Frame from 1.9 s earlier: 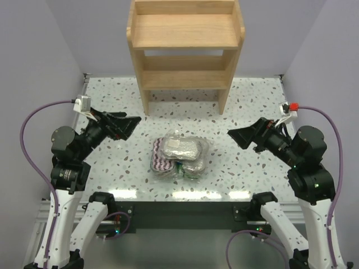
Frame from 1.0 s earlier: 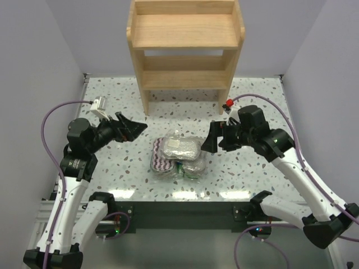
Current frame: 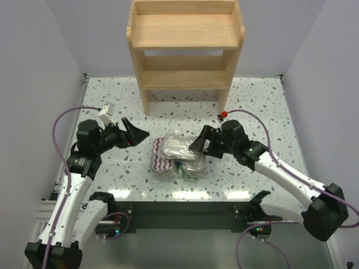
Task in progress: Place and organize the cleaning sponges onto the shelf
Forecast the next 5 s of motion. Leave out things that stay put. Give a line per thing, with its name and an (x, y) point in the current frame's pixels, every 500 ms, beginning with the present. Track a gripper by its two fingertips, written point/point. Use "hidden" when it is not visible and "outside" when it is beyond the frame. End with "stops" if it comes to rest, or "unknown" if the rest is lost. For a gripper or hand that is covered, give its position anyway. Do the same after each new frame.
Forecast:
purple zigzag and silver sponge pack: (181, 148) (194, 137) (217, 120) hidden (236, 130) (229, 145) (230, 150) (233, 147) hidden (231, 150) (231, 150)
purple zigzag and silver sponge pack: (195, 157) (195, 156) (195, 156) (195, 156) (195, 156) (195, 156) (195, 156) (195, 155) (201, 151) (218, 143) (239, 147)
robot's right gripper: (190, 147)/(203, 152) (196, 149)/(196, 149) (232, 122)/(232, 122) (258, 129)/(258, 128) (239, 130)/(240, 129) (222, 145)/(230, 139) (210, 146)/(231, 143) (190, 163)/(208, 164) (201, 160)/(203, 161) (233, 139)/(234, 139) (270, 137)/(271, 137)

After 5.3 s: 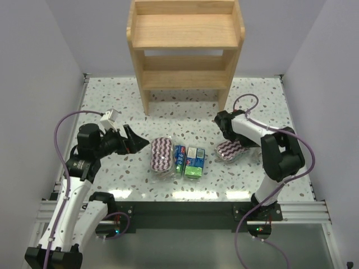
purple zigzag and silver sponge pack: (231, 150) (224, 150) stops
purple zigzag and silver sponge pack: (254, 149) (245, 142) stops
purple zigzag and silver sponge pack: (162, 155) (162, 155) (162, 155) (162, 155) (164, 156) (157, 143) (143, 136) (142, 154) (145, 157) stops
robot's left gripper: (135, 142)/(148, 141) (135, 143)/(148, 142) (135, 143)/(148, 142) (145, 150)/(159, 150) (154, 151)/(162, 150) (156, 141)/(156, 141) (130, 133)/(130, 133) (137, 148)/(138, 148) (134, 152)/(144, 149) (125, 149)/(140, 144) (128, 150)/(142, 145)
robot's right gripper: (262, 144)/(262, 144) (229, 143)/(243, 138) (208, 134)/(227, 131) (198, 151)/(214, 150) (198, 151)/(214, 149) (199, 152)/(214, 150) (199, 153)/(215, 151) (206, 156)/(223, 158) (206, 154)/(224, 156) (203, 170)/(217, 177) (195, 171)/(206, 181)

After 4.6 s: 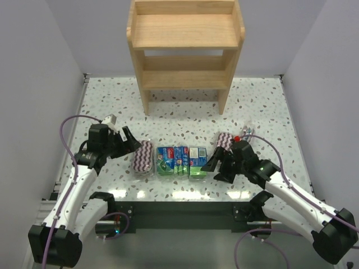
green and blue sponge pack: (197, 163) (197, 163) (198, 160) (197, 150) (197, 145) (197, 145) (198, 146) (205, 116) (209, 83) (210, 71) (211, 71)
robot's right gripper: (201, 169)/(213, 177) (194, 174)/(205, 184) (194, 165)/(204, 176) (205, 146)/(216, 156) (193, 155)/(204, 164) (193, 150)/(200, 162) (197, 155)/(197, 155) (205, 132)/(205, 132) (207, 89)/(207, 89) (209, 77)/(209, 78) (209, 75)/(214, 86)

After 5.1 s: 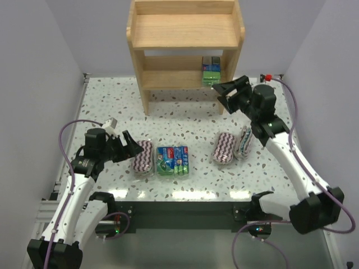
green and blue sponge pack: (165, 161) (165, 161) (165, 160) (165, 160) (166, 150) (161, 108) (163, 82) (164, 71) (162, 68) (163, 71) (163, 71)
robot's left gripper: (129, 153)/(143, 149) (152, 169)/(162, 163) (163, 177)/(171, 167) (163, 174)/(167, 167) (166, 163)/(166, 163) (154, 118)/(154, 118) (162, 96)/(162, 96) (163, 83)/(163, 83) (161, 79)/(162, 78) (156, 83)/(161, 72) (155, 130)/(163, 126)
robot's right gripper: (213, 86)/(218, 97) (215, 140)/(222, 149) (215, 141)/(223, 150) (215, 143)/(223, 152) (215, 143)/(223, 152) (214, 144)/(223, 152) (215, 144)/(223, 153) (215, 145)/(224, 153) (216, 146)/(225, 153) (214, 144)/(224, 150) (189, 162)/(200, 163)

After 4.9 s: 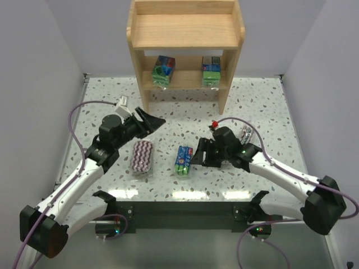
green and blue sponge pack: (183, 160) (183, 160) (184, 161) (192, 163) (198, 164) (197, 163) (178, 156) (176, 156) (176, 156) (176, 156) (178, 149)
robot's left gripper: (156, 124)/(164, 120) (151, 149)/(159, 146) (150, 153)/(158, 149) (151, 154)/(159, 151) (152, 155)/(159, 152) (152, 158)/(159, 155) (152, 159)/(159, 157) (152, 160)/(159, 157) (148, 160)/(155, 156) stops
robot's right gripper: (191, 162)/(202, 164) (181, 160)/(191, 160) (181, 161)/(190, 162) (193, 164)/(206, 166) (206, 167)/(217, 169) (207, 169)/(214, 169) (185, 153)/(196, 151) (191, 151)/(205, 154) (180, 154)/(188, 164) (174, 162)/(181, 172) (178, 165)/(179, 167)

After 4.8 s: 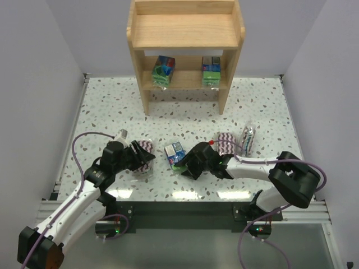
purple zigzag and silver sponge pack: (227, 148) (227, 148) (227, 148) (227, 148) (227, 148) (227, 148) (227, 148) (227, 148) (227, 148) (227, 147) (205, 148)
purple zigzag and silver sponge pack: (246, 142) (246, 142) (246, 142) (246, 142) (246, 142) (246, 142) (246, 142) (246, 142) (246, 142) (246, 142) (239, 141)
green and blue sponge pack: (176, 157) (182, 134) (189, 98) (187, 73) stops
robot's left gripper: (146, 160)/(154, 156) (146, 160)/(154, 155) (146, 157)/(154, 152) (144, 156)/(152, 151) (144, 156)/(152, 152) (144, 156)/(152, 152) (145, 156)/(154, 150) (148, 155)/(158, 150) stops
robot's right gripper: (175, 165)/(182, 173) (182, 158)/(182, 158) (190, 107)/(190, 107) (182, 85)/(182, 85) (181, 79)/(181, 80) (179, 69)/(183, 79) (186, 92)/(195, 99) (217, 145)/(234, 148) (217, 154)/(235, 155) (218, 153)/(235, 155) (193, 158)/(207, 154)

